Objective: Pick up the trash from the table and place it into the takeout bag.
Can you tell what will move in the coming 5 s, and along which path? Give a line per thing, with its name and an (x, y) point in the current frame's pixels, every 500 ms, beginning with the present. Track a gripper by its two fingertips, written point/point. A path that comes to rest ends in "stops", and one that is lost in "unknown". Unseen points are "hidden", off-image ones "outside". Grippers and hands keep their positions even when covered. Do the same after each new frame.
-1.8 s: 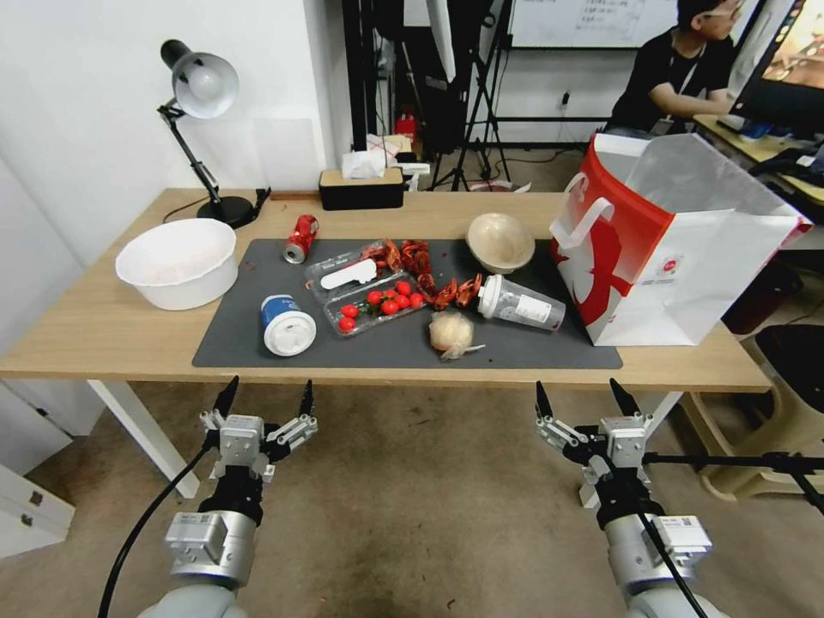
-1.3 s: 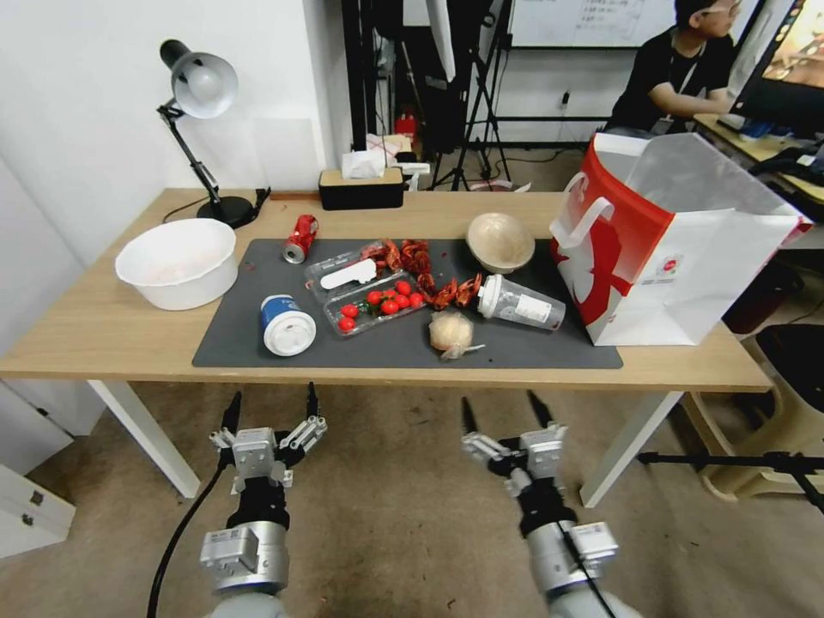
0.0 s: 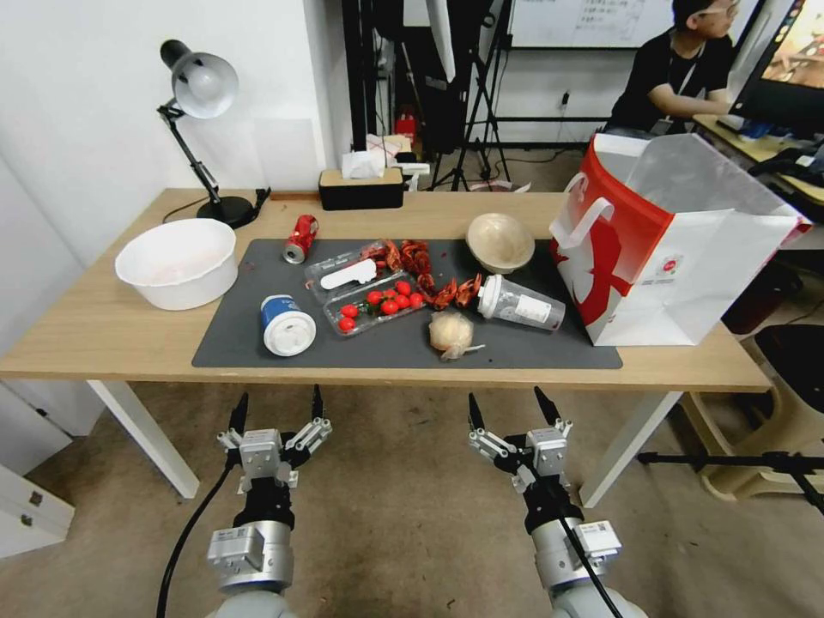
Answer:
bun in plastic wrap: (452, 335) (452, 335) (452, 335) (452, 335) (452, 335) (452, 333) (455, 327) (570, 239) (685, 150) (685, 166) (662, 196)
robot's left gripper: (248, 394)/(316, 386) (251, 396)/(319, 388) (250, 397)/(317, 389) (249, 399)/(316, 392) (232, 401)/(300, 393) (227, 402)/(296, 394) (227, 403)/(296, 394) (210, 399)/(282, 388) stops
robot's right gripper: (536, 387)/(473, 393) (537, 380)/(474, 387) (535, 373)/(472, 381) (519, 315)/(461, 325) (474, 310)/(421, 316) (472, 327)/(431, 331) (462, 323)/(448, 324) (533, 207)/(527, 207) (701, 124)/(694, 123) (716, 149)/(682, 147) (733, 155)/(657, 154)

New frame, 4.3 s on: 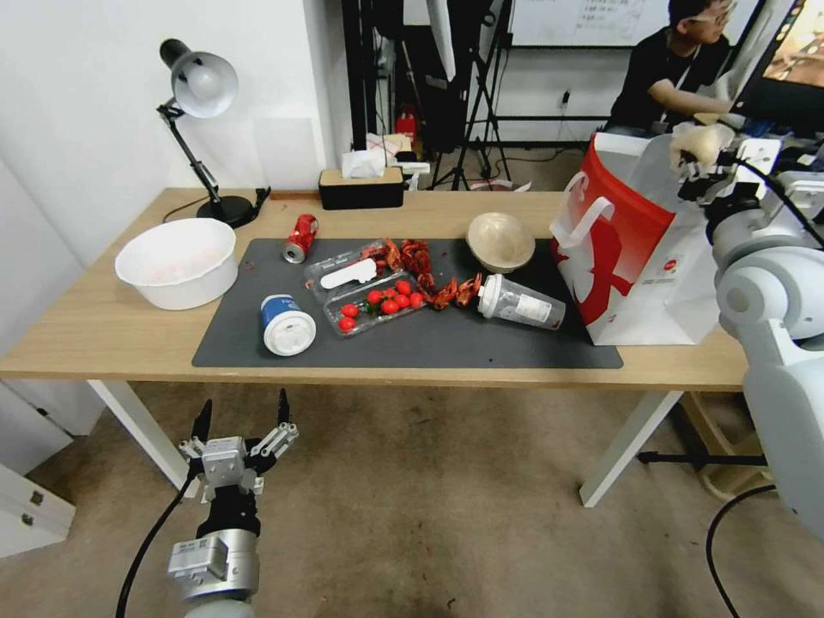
bun in plastic wrap: (700, 145) (662, 196) hidden hidden hidden hidden hidden hidden hidden hidden hidden
robot's right gripper: (714, 143)/(697, 142) (723, 154)/(664, 153) (727, 142)/(650, 140) (621, 189)/(555, 198) (612, 317)/(545, 322) (606, 386)/(542, 387) (602, 395)/(541, 395) (567, 326)/(511, 344) (537, 279)/(490, 310) (517, 265)/(486, 307) (522, 270)/(492, 309)

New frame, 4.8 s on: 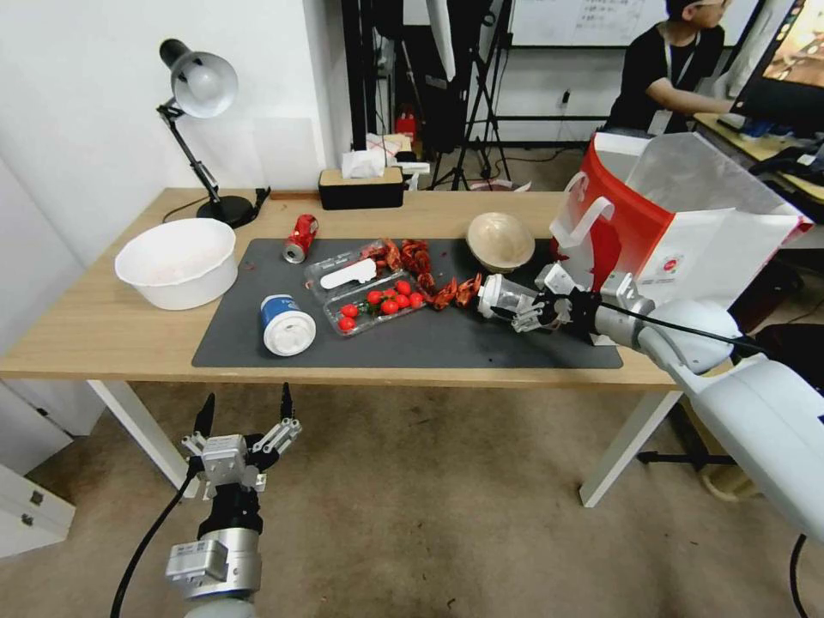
clear plastic cup with white lid: (519, 304) (517, 302) (515, 300) (533, 256) (581, 148) (690, 124) (683, 156) hidden hidden hidden hidden
robot's right gripper: (522, 266)/(492, 306) (526, 276)/(496, 312) (526, 290)/(503, 315) (527, 278)/(517, 288) (571, 162)/(571, 163) (707, 122)/(706, 122) (714, 147)/(675, 148) (719, 161)/(645, 164) (726, 144)/(647, 147) (675, 186)/(601, 188) (646, 299)/(579, 293)

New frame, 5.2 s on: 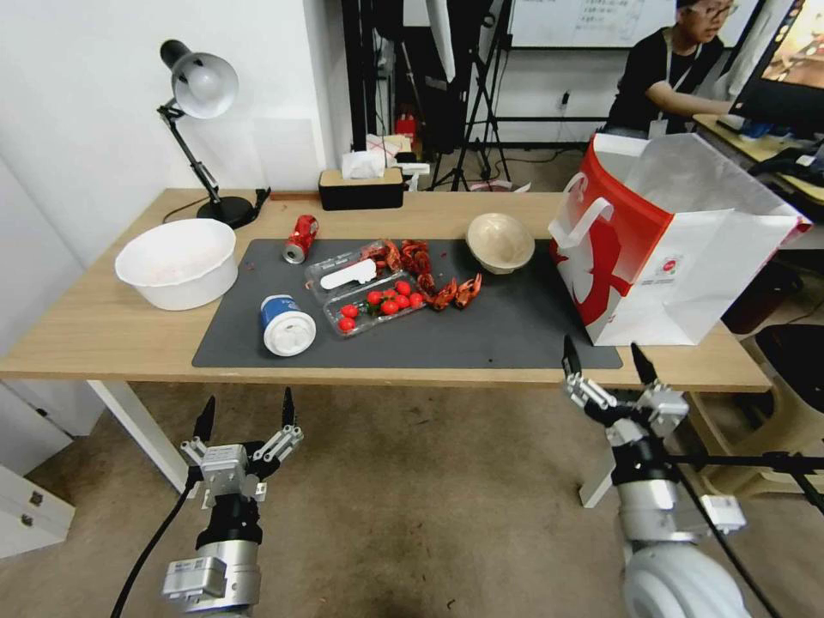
robot's right gripper: (635, 343)/(571, 336) (613, 384)/(551, 380) (606, 389)/(544, 386) (599, 390)/(537, 388) (580, 333)/(524, 325) (546, 290)/(509, 261) (542, 278)/(509, 243) (547, 281)/(514, 245) (548, 278)/(516, 241) (544, 274)/(512, 237) (532, 271)/(500, 235)

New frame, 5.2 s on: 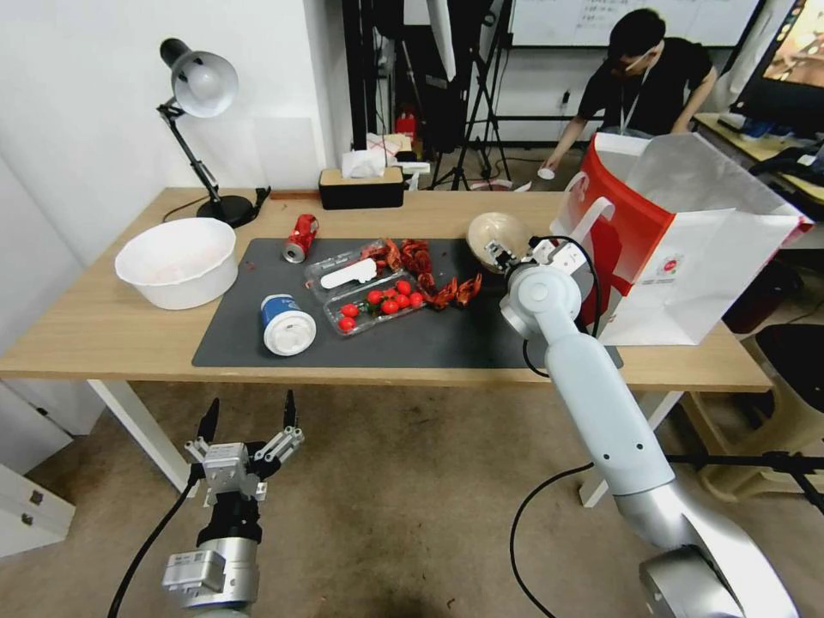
beige paper bowl: (501, 242) (495, 240) (490, 230) (485, 214) (495, 186) (572, 114) (672, 66) hidden hidden hidden hidden
robot's left gripper: (220, 400)/(291, 392) (219, 401)/(289, 392) (220, 399)/(290, 390) (217, 399)/(288, 391) (212, 401)/(285, 393) (211, 397)/(285, 389) (208, 399)/(282, 390) (210, 400)/(285, 392) (198, 392)/(275, 383) (194, 393)/(272, 385) (193, 377)/(272, 370)
robot's right gripper: (525, 275)/(496, 241) (506, 275)/(493, 260) (503, 265)/(503, 264) (502, 243)/(502, 242) (508, 217)/(508, 217) (610, 131)/(609, 131) (726, 104)/(725, 104) (736, 136)/(727, 135) (746, 142)/(689, 137) (705, 157)/(625, 149) (633, 267)/(564, 262)

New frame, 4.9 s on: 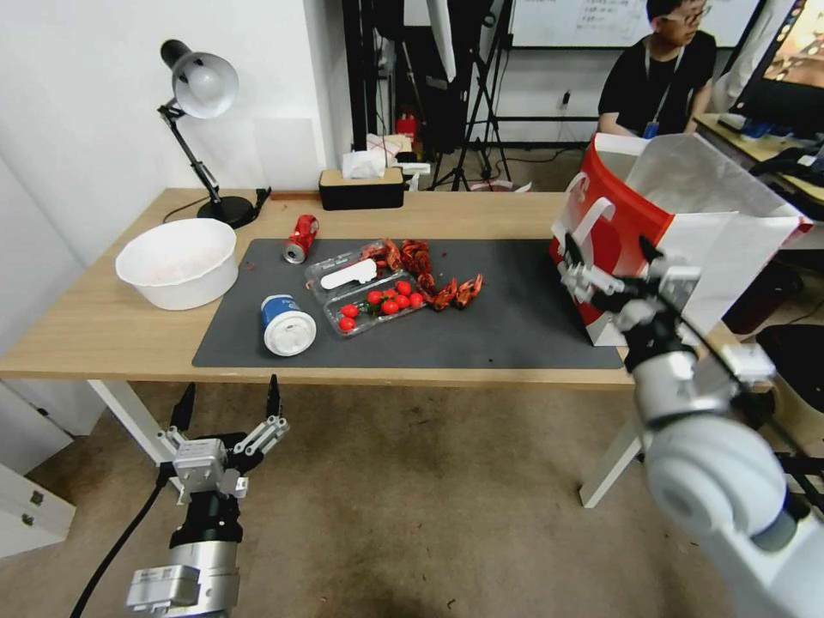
blue paper cup with white lid: (286, 324) (286, 324) (286, 324) (286, 324) (286, 324) (287, 324) (281, 324) (273, 323) (261, 321) (293, 265) (351, 189)
robot's left gripper: (195, 383)/(274, 375) (202, 367)/(276, 361) (208, 358)/(279, 352) (216, 336)/(283, 331) (234, 310)/(296, 308) (250, 324)/(307, 312) (260, 335)/(311, 316) (250, 340)/(302, 321) (247, 336)/(285, 322) (275, 274)/(311, 268) (341, 197)/(376, 199)
robot's right gripper: (640, 241)/(569, 238) (614, 353)/(552, 345) (622, 398)/(558, 390) (625, 407)/(561, 399) (614, 396)/(551, 390) stops

